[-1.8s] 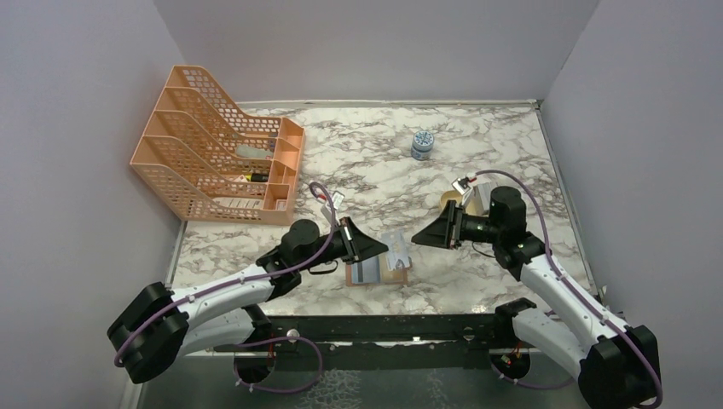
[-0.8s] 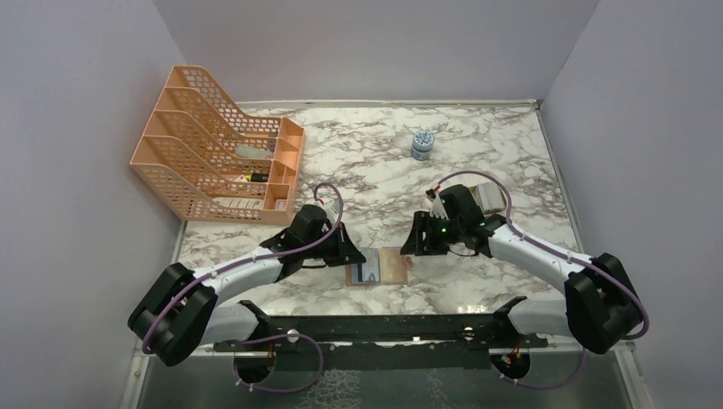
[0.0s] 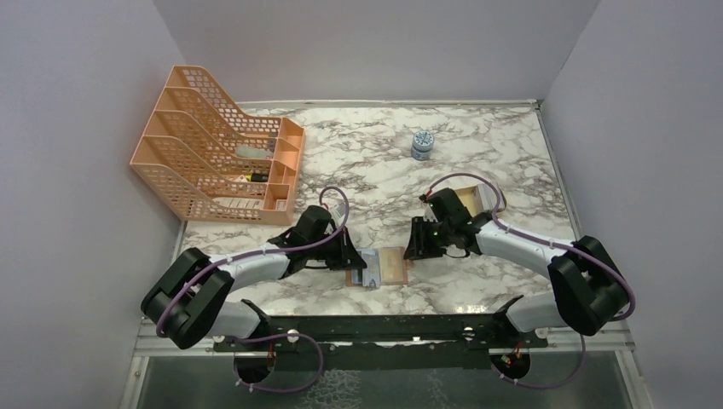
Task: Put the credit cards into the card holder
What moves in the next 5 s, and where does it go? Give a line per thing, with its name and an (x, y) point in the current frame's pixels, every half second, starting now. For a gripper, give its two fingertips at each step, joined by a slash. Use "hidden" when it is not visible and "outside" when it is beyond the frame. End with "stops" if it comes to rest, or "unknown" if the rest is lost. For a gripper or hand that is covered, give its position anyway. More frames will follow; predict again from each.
grey patterned credit card: (369, 268) (372, 267) (371, 268) (372, 267) (374, 267) (376, 266) (378, 266) (381, 266) (381, 266) (383, 266) (388, 266)
robot's left gripper: (366, 265)/(366, 265) (369, 262)/(369, 262) (368, 263)/(368, 263) (368, 265)/(368, 265) (369, 261)/(369, 261) (368, 259)/(368, 259) (370, 258)/(370, 258) (375, 260)/(375, 260) (369, 259)/(377, 256) (374, 262)/(383, 259) (380, 263)/(389, 260)

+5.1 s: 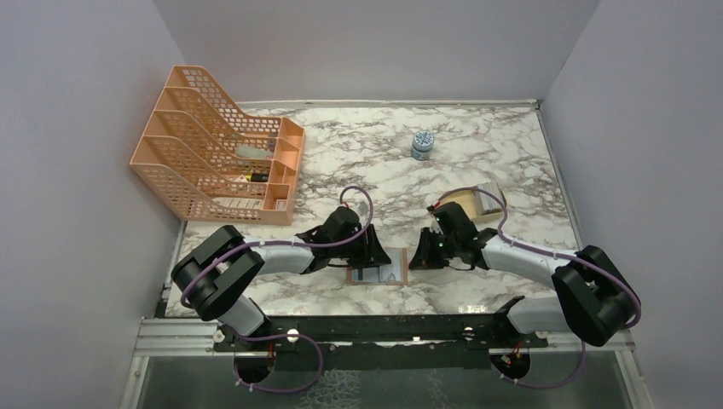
robot's left gripper: (381, 263)/(390, 261) (385, 263)/(394, 261) (373, 257)/(391, 255) (348, 251)/(366, 246) (347, 259)/(362, 252) (348, 257)/(362, 249) (351, 254)/(364, 247) (352, 257)/(364, 249) (360, 258)/(364, 255) (365, 252)/(365, 252) (367, 245)/(373, 243)
robot's right gripper: (410, 266)/(412, 267) (410, 266)/(412, 267) (408, 265)/(414, 266) (397, 253)/(405, 254) (373, 259)/(379, 259) (375, 265)/(379, 264) (376, 267)/(378, 267) (376, 267)/(378, 267) (376, 267)/(378, 267) (383, 262)/(389, 261) (394, 252)/(403, 251)

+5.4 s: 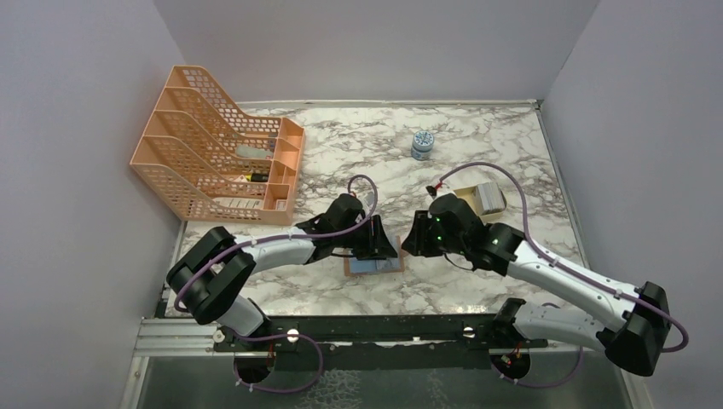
grey patterned credit card: (489, 198) hidden hidden (489, 198) (489, 198) (489, 198) (489, 198) (488, 198) (486, 199) (462, 210) (424, 229)
robot's left gripper: (387, 255)/(396, 253) (372, 248)/(395, 246) (351, 250)/(379, 249) (335, 252)/(363, 251) (338, 252)/(365, 251) (338, 252)/(365, 251) (339, 253)/(366, 251) (341, 253)/(367, 252) (342, 255)/(366, 253) (350, 249)/(352, 249) (351, 252)/(351, 252)
robot's right gripper: (404, 245)/(412, 244) (409, 226)/(418, 226) (433, 191)/(443, 191) (470, 192)/(481, 191) (478, 195)/(490, 193) (480, 196)/(491, 194) (481, 197)/(488, 196) (482, 195)/(486, 194) (478, 193)/(479, 193) (449, 201)/(450, 201) (403, 229)/(404, 229)

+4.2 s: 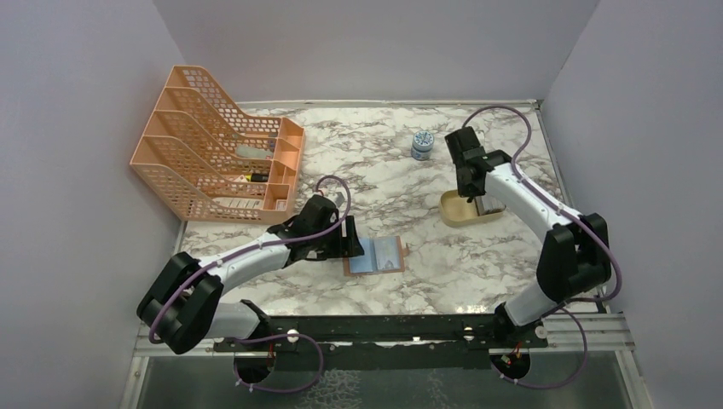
grey patterned credit card: (485, 199) (447, 218) (409, 237) (382, 253) (381, 254) (381, 254) (381, 254) (381, 254) (382, 254) (380, 256) (376, 258)
robot's right gripper: (473, 193)/(474, 193) (431, 210)/(432, 210) (392, 237)/(392, 237) (385, 249)/(386, 249) (384, 251)/(384, 252) (384, 252)/(385, 252) (384, 251)/(385, 252) (384, 251)/(385, 251) (386, 249)/(386, 249) (382, 254)/(386, 255) (378, 252)/(388, 253)

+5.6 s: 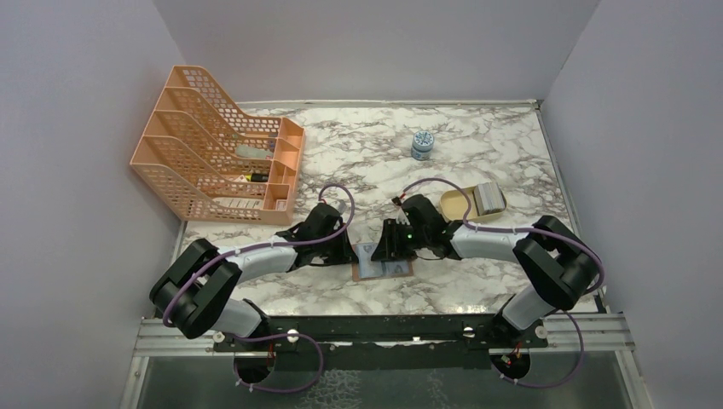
grey credit card with black stripe: (489, 198) (489, 198) hidden (489, 198) (489, 198) (489, 198) (489, 198) (489, 198) (488, 198) (464, 202) (430, 207)
robot's left gripper: (358, 260)/(358, 260) (356, 260)/(359, 259) (344, 243)/(369, 241) (335, 242)/(363, 245) (331, 241)/(360, 246) (331, 241)/(359, 245) (331, 241)/(359, 245) (331, 241)/(359, 245) (331, 241)/(359, 245) (330, 240)/(358, 244) (345, 237)/(367, 237)
robot's right gripper: (372, 258)/(380, 259) (378, 255)/(387, 256) (397, 216)/(409, 215) (446, 185)/(460, 185) (472, 191)/(486, 189) (477, 195)/(489, 193) (480, 197)/(490, 196) (482, 197)/(488, 196) (483, 195)/(487, 194) (480, 193)/(481, 193) (449, 194)/(450, 194)

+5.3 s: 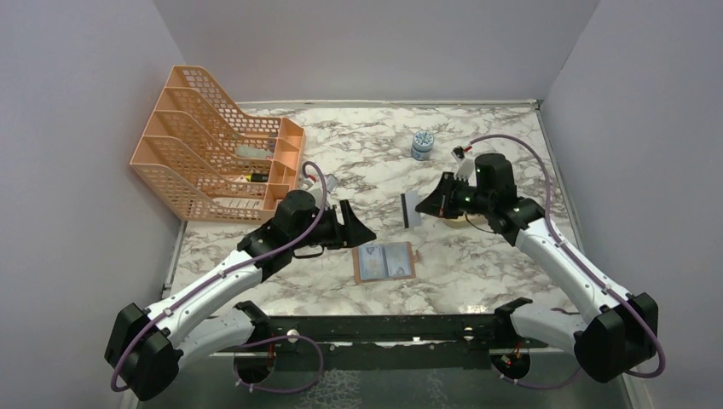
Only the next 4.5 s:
grey credit card with black stripe: (411, 209) (403, 215) (395, 221) (387, 228) (381, 249) (378, 261) stops
robot's left gripper: (360, 236)/(375, 235) (377, 225)/(382, 223) (381, 222)/(381, 222) (380, 228)/(380, 228) (374, 247)/(374, 247) (372, 259)/(372, 259) stops
robot's right gripper: (417, 207)/(418, 207) (402, 214)/(402, 215) (398, 222)/(398, 222) (398, 223)/(402, 225) (405, 239)/(417, 241) (407, 253)/(420, 252) (416, 257)/(419, 257) (418, 261)/(421, 261) stops

